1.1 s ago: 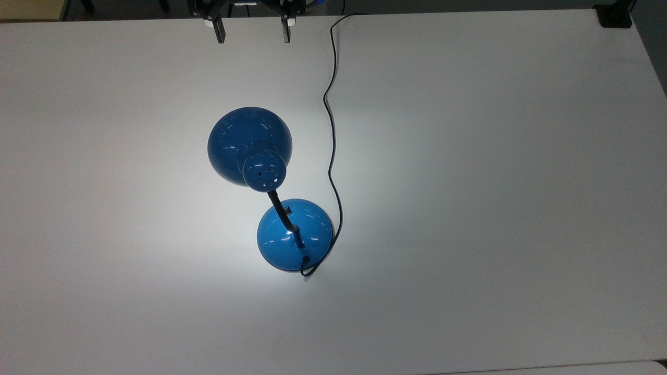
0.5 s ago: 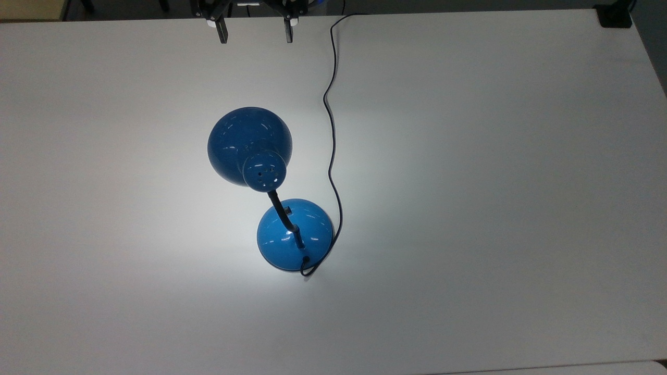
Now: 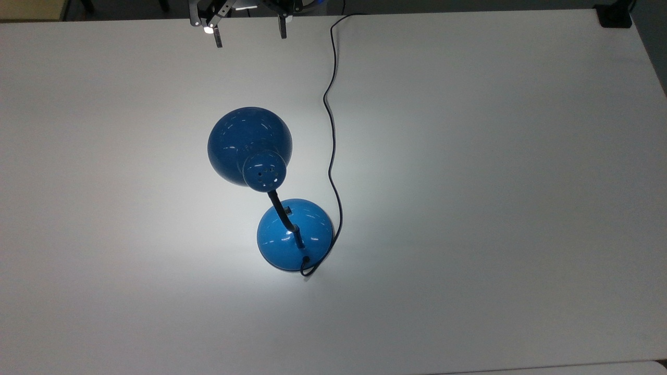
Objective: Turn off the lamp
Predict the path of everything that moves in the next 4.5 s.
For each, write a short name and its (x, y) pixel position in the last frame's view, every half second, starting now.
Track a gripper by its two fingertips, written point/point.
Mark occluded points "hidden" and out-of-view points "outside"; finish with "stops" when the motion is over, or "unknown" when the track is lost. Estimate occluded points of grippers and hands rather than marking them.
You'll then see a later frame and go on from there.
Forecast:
black robot gripper: (220, 47)/(283, 37) (250, 101)/(270, 98) (262, 158)/(269, 156) (276, 195)/(281, 194) (282, 206)/(287, 205) (284, 212)/(289, 211) (286, 215)/(291, 214) (284, 211)/(290, 210) (274, 176)/(283, 175) (245, 96)/(287, 92)

